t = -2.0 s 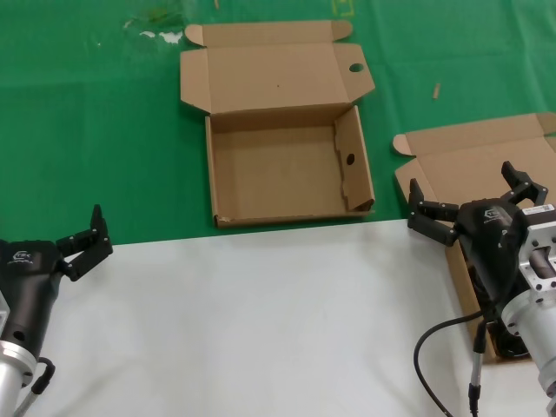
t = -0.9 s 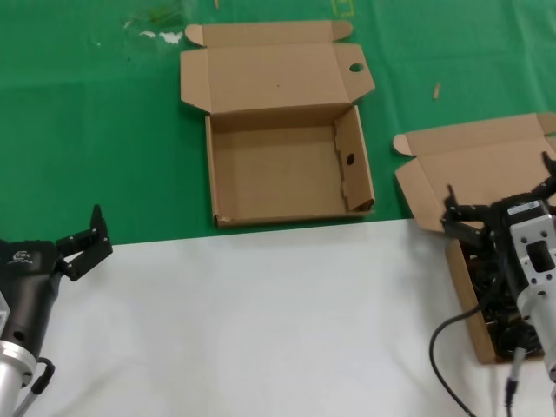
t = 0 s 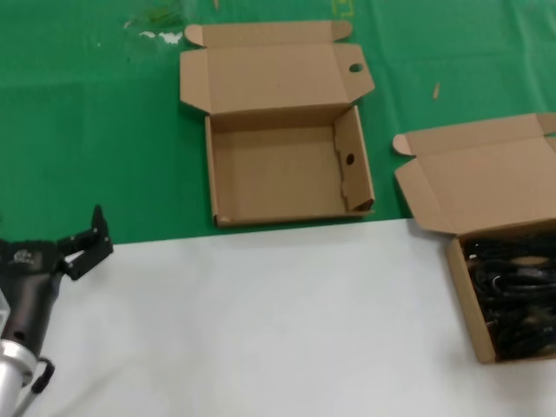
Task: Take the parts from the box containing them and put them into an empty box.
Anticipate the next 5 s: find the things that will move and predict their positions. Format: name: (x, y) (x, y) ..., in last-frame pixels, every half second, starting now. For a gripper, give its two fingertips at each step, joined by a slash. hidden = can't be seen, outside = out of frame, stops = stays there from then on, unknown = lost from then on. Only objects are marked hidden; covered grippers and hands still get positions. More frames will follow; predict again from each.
bundled black power cable: (532, 280) (532, 280) (532, 280) (532, 277) (533, 260) (531, 243) (505, 204) (379, 136) (338, 133) (308, 131) (292, 147)
robot's right gripper: (529, 308)/outside outside (550, 310)/outside (542, 296)/(551, 233) (539, 278)/(544, 244) (543, 265)/(545, 250) (506, 215)/(509, 202) (360, 148)/(363, 135) (292, 138)/(293, 126) (291, 143)/(292, 126) (292, 150)/(294, 119)

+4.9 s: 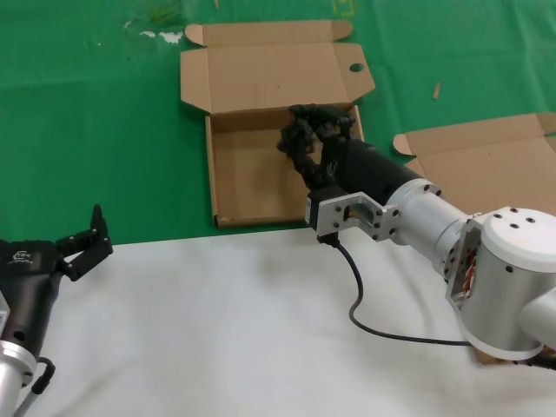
bundled black power cable: (306, 134) (236, 201) (228, 201) stops
robot's right gripper: (292, 148)/(293, 121) (294, 164)/(298, 108) (297, 177)/(302, 100) (298, 180)/(304, 98) (297, 180)/(304, 97) (279, 169)/(309, 84) (280, 155)/(337, 77) (306, 147)/(383, 86) (353, 153)/(440, 115) (408, 176)/(498, 158) (413, 178)/(503, 162)

